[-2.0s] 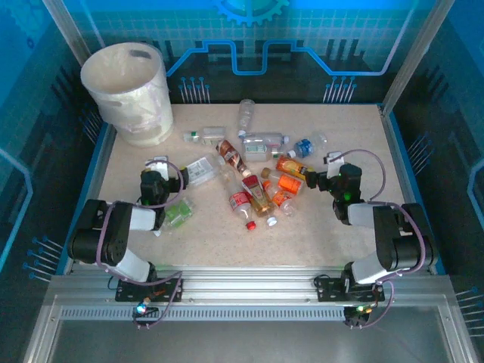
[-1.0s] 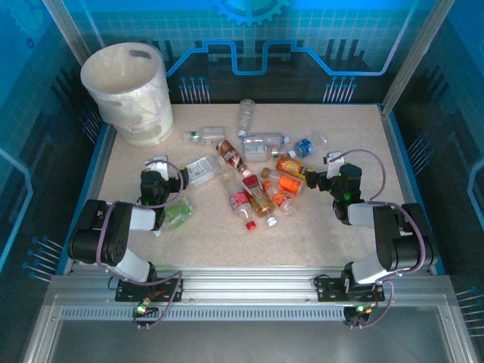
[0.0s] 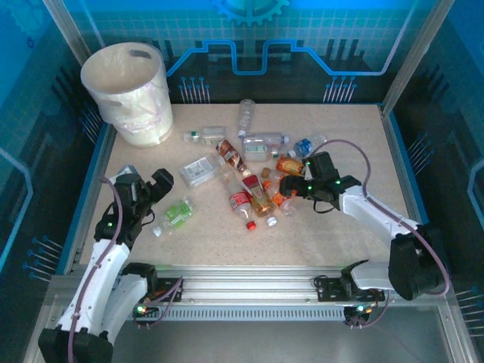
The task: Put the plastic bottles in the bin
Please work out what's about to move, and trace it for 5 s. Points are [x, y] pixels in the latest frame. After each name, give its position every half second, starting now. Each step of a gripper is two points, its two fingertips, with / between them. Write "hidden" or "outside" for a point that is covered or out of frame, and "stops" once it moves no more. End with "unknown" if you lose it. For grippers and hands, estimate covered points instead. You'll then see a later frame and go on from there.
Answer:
clear bottle with orange cap: [279, 198] [279, 198] [281, 197] [282, 189] [272, 178] [257, 175] [243, 172] [217, 143] [188, 108] hidden hidden
robot's left gripper: [146, 192]/[165, 175] [152, 205]/[171, 187] [156, 203]/[174, 185] [165, 197]/[184, 181] [213, 176]/[229, 166] [237, 167]/[252, 160] [245, 166]/[253, 163] [233, 156]/[243, 152] [185, 106]/[197, 100] [134, 44]/[148, 38] [123, 41]/[138, 35]
robot's right gripper: [284, 187]/[309, 190] [281, 202]/[300, 200] [280, 208]/[295, 206] [284, 201]/[298, 199] [266, 192]/[279, 190] [244, 192]/[254, 189] [240, 189]/[251, 185] [239, 186]/[259, 175] [261, 171]/[287, 164] [267, 167]/[294, 161] [273, 168]/[300, 163]

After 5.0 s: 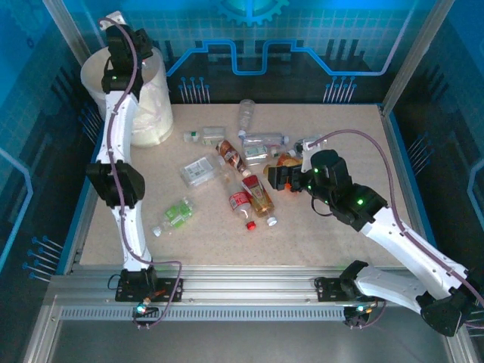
clear bottle with orange cap: hidden [140, 68] [147, 78] hidden hidden hidden hidden hidden hidden hidden hidden
amber bottle with dark red label: [259, 199] [259, 199] [259, 199] [259, 199] [259, 199] [258, 198] [257, 196] [255, 194] [256, 192] [259, 187] [256, 175]
white bin: [129, 94] [129, 94] [138, 96] [141, 98] stops
robot's left gripper: [124, 41]/[138, 35] [132, 63]/[144, 56] [143, 77]/[155, 69] [153, 77]/[168, 66] [145, 66]/[162, 54] [141, 82]/[160, 65] [182, 109]/[202, 97] [201, 133]/[215, 120] [206, 136]/[214, 120] [208, 133]/[215, 119] [215, 139]/[224, 128]
robot's right gripper: [272, 168]/[300, 163] [273, 173]/[301, 167] [265, 176]/[292, 170] [267, 176]/[294, 170] [270, 188]/[296, 183] [270, 205]/[292, 201] [260, 204]/[280, 199] [251, 202]/[271, 195] [254, 204]/[268, 197] [258, 200]/[272, 194] [251, 187]/[265, 181]

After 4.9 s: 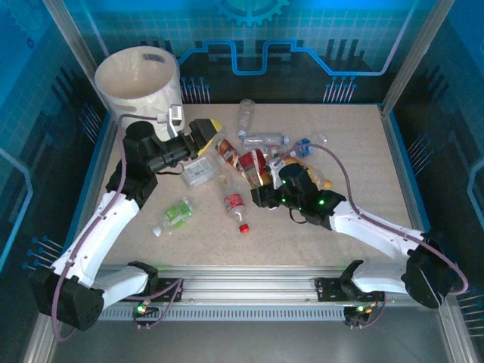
amber bottle with dark red label: [259, 177] [244, 169] [240, 166] [223, 150] [202, 132] [181, 113] hidden hidden hidden hidden hidden
robot's left gripper: [211, 137]/[220, 126] [226, 142]/[237, 137] [217, 146]/[232, 142] [231, 153]/[239, 153] [223, 147]/[231, 145] [171, 106]/[189, 102] [115, 54]/[136, 48] [113, 54]/[132, 49] [108, 67]/[125, 63] [101, 73]/[121, 65] [106, 77]/[130, 64]
robot's right gripper: [254, 190]/[269, 184] [239, 183]/[249, 180] [234, 181]/[242, 178] [222, 180]/[229, 176] [221, 181]/[233, 174] [242, 176]/[262, 165] [250, 177]/[271, 166] [253, 179]/[275, 170] [260, 179]/[284, 172] [273, 181]/[297, 176] [286, 180]/[311, 180]

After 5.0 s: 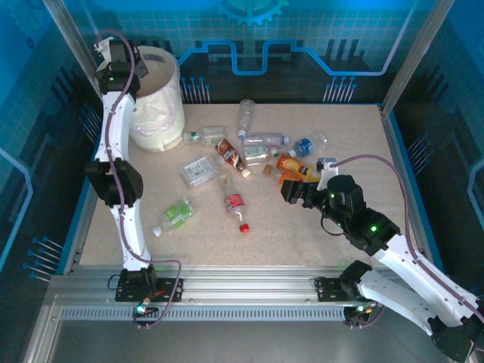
orange-label bottle with gold cap: [285, 178] [285, 178] [285, 178] [285, 178] [281, 181] [276, 184] [271, 181] [264, 170] [254, 165] [247, 163] [247, 163]
robot's left gripper: [106, 77]/[130, 64] [134, 71]/[153, 53] [186, 108]/[195, 91] [199, 135]/[208, 120] [200, 147]/[208, 132] [204, 146]/[209, 131] [208, 149]/[212, 135] [225, 161]/[236, 149] [245, 164]/[258, 155] [254, 157]/[260, 153] [255, 158]/[261, 154]
robot's right gripper: [286, 180]/[311, 180] [302, 179]/[328, 183] [299, 183]/[323, 182] [282, 184]/[302, 178] [274, 192]/[293, 185] [273, 197]/[290, 191] [273, 200]/[287, 196] [264, 188]/[277, 186] [249, 187]/[260, 184] [241, 183]/[251, 180] [240, 183]/[255, 179]

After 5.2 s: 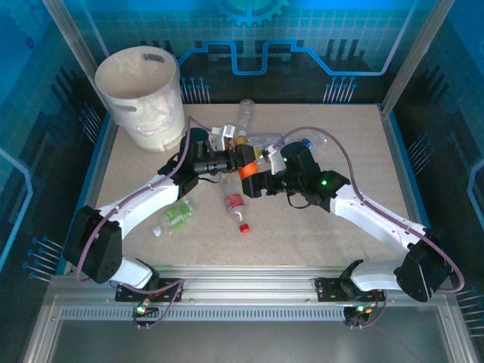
orange-label bottle with gold cap: [247, 163] [226, 155] [195, 125] [161, 85] [135, 61] [141, 72] hidden hidden hidden hidden hidden
robot's left gripper: [253, 158]/[260, 154] [234, 152]/[241, 146] [181, 111]/[193, 107] [150, 71]/[164, 66] [119, 47]/[134, 41] [127, 64]/[141, 57] [121, 61]/[145, 47] [133, 87]/[159, 75] [161, 162]/[189, 162] [173, 199]/[197, 209] [174, 212]/[188, 223]
robot's right gripper: [243, 185]/[262, 179] [258, 180]/[282, 170] [273, 178]/[300, 168] [285, 167]/[315, 163] [288, 173]/[318, 167] [290, 171]/[317, 166] [295, 173]/[322, 169] [295, 174]/[321, 173] [293, 175]/[319, 173] [296, 175]/[323, 174] [301, 176]/[329, 175]

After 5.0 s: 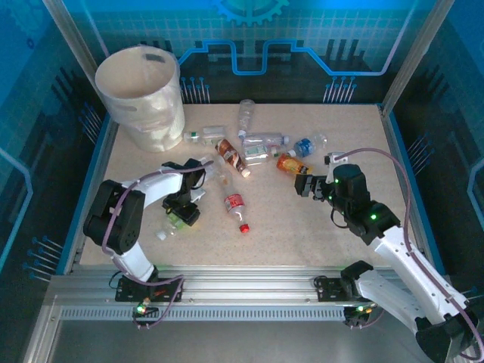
green-label bottle: [178, 220] [183, 183] [182, 150] [170, 116] [146, 79] hidden hidden hidden hidden hidden hidden
robot's left gripper: [174, 212]/[188, 222] [182, 183]/[195, 188] [175, 139]/[185, 138] [183, 114]/[188, 112] [152, 76]/[161, 73] [120, 61]/[129, 51] [113, 70]/[121, 52] [119, 75]/[128, 49] [175, 89]/[183, 74] [205, 132]/[209, 126] [208, 135]/[210, 127]
robot's right gripper: [301, 176]/[329, 175] [303, 176]/[331, 176] [300, 173]/[328, 173] [296, 173]/[324, 172] [295, 169]/[322, 169] [299, 167]/[326, 168] [308, 170]/[336, 172] [309, 171]/[337, 174] [286, 181]/[312, 182] [296, 179]/[323, 174] [303, 181]/[324, 171]

